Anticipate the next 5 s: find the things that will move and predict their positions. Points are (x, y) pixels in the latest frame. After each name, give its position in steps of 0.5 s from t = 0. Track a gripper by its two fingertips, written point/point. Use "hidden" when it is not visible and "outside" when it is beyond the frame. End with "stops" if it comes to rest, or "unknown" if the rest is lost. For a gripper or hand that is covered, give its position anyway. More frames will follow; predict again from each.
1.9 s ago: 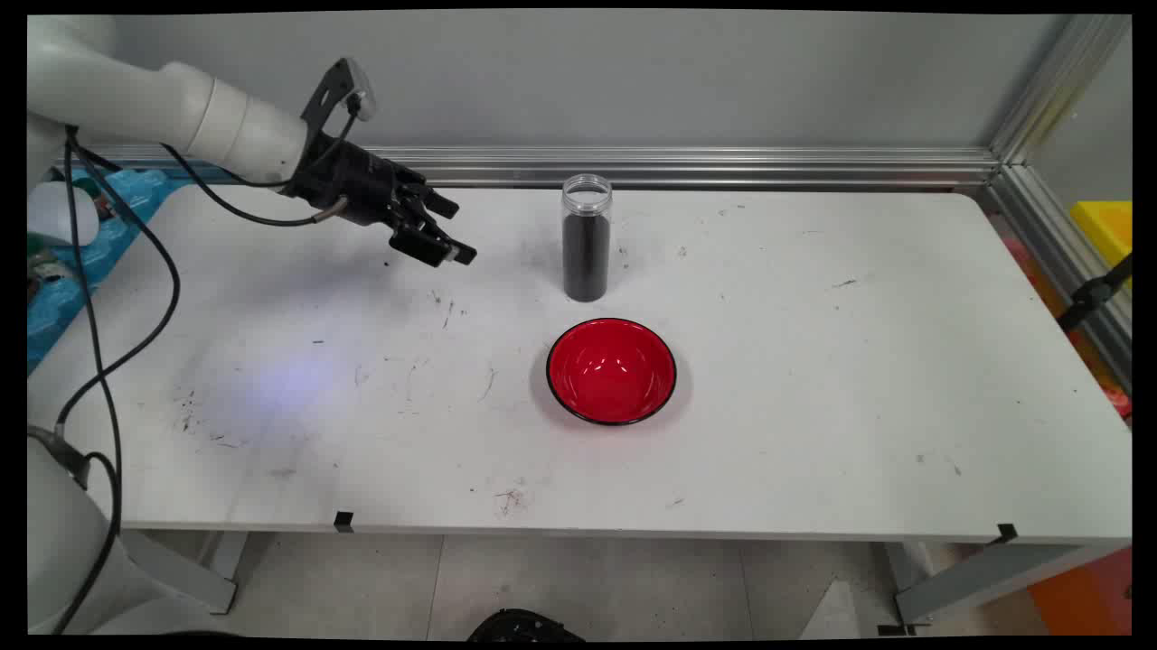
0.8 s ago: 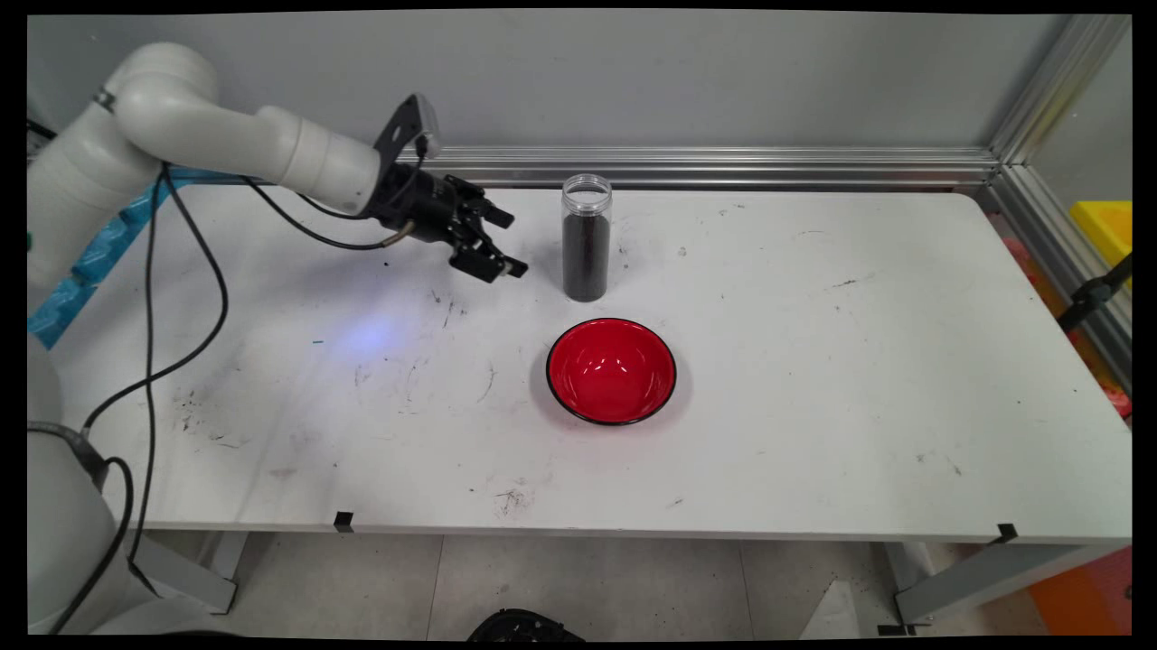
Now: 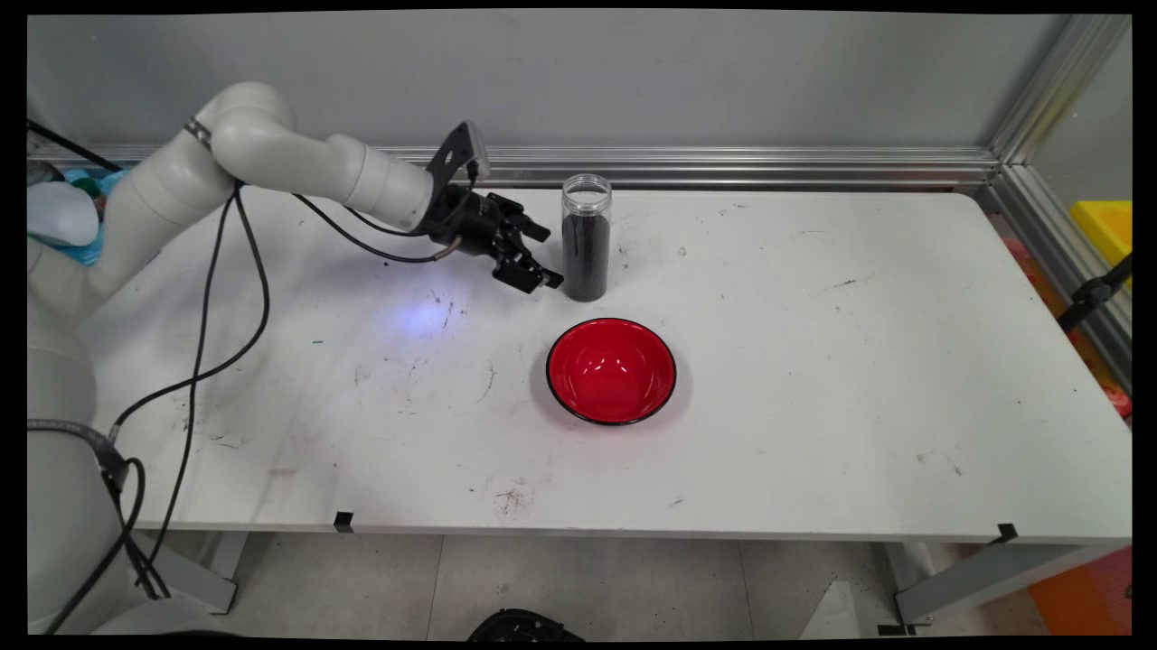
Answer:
clear jar of dark grains: (586, 238) (586, 238) (586, 238) (586, 237) (590, 235) (591, 218) (584, 191) (577, 164) (575, 166) (578, 183) (584, 213)
black robot gripper: (559, 282)/(546, 235) (571, 287)/(560, 241) (584, 288)/(573, 243) (597, 289)/(587, 245) (600, 283)/(591, 247) (601, 269)/(593, 233) (591, 248)/(586, 208) (581, 227)/(579, 182) (580, 222)/(573, 164) (585, 232)/(583, 161) (593, 239)/(600, 183)

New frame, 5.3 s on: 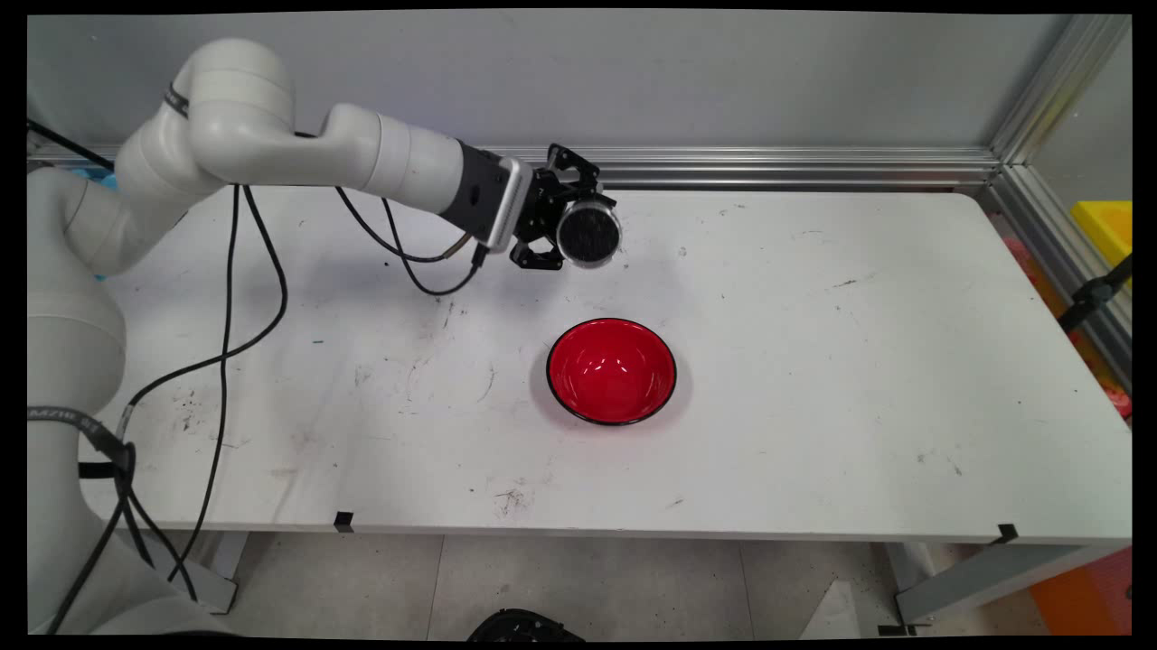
clear jar of dark grains: (588, 229) (599, 238) (604, 241) (607, 247) (613, 253) (622, 255) (627, 261) (632, 267) (636, 268) stops
black robot gripper: (597, 242)/(609, 195) (606, 241)/(625, 195) (616, 237)/(634, 193) (622, 237)/(640, 197) (630, 240)/(647, 203) (640, 238)/(656, 204) (649, 243)/(665, 211) (659, 247)/(674, 218) (665, 247)/(680, 219) (671, 247)/(685, 220) (676, 246)/(690, 219)

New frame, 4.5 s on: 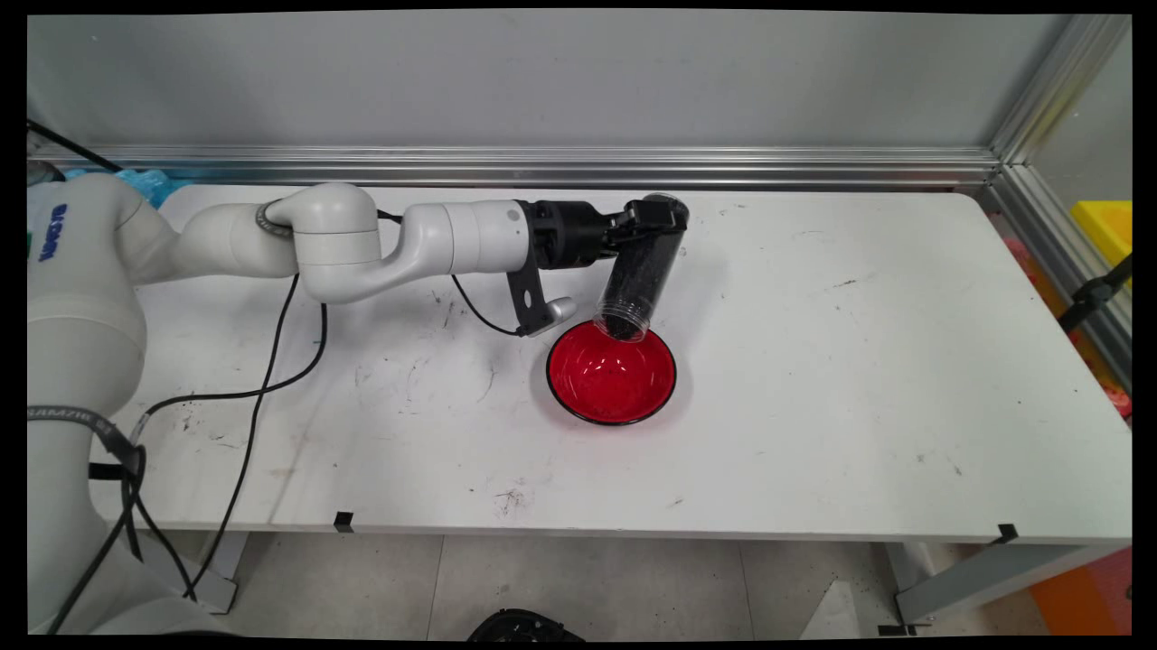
clear jar of dark grains: (640, 269) (644, 269) (647, 269) (648, 270) (646, 272) (643, 273) (639, 275) (633, 270) (626, 249) (619, 217) (611, 184)
black robot gripper: (671, 247)/(685, 220) (675, 246)/(690, 219) (680, 244)/(694, 217) (681, 246)/(695, 218) (679, 248)/(693, 221) (676, 250)/(690, 223) (670, 253)/(684, 225) (655, 254)/(671, 221) (639, 244)/(655, 204) (627, 227)/(638, 181) (615, 209)/(622, 159)

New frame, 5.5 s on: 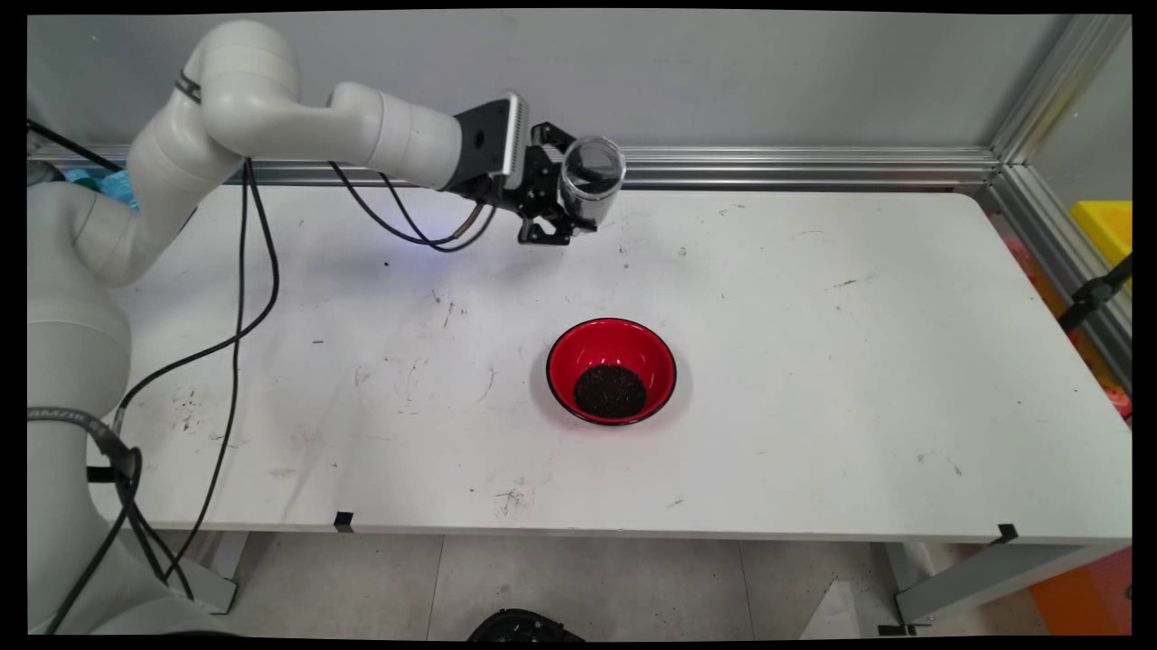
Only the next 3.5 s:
clear jar of dark grains: (589, 182) (562, 183) (560, 196) (570, 205) (585, 216) (595, 225) (599, 232) (601, 239)
black robot gripper: (593, 227)/(593, 164) (571, 236)/(566, 185) (569, 249)/(564, 204) (582, 259)/(574, 218) (598, 268)/(589, 230) (609, 277)/(598, 240) (614, 284)/(603, 247) (615, 288)/(605, 252)

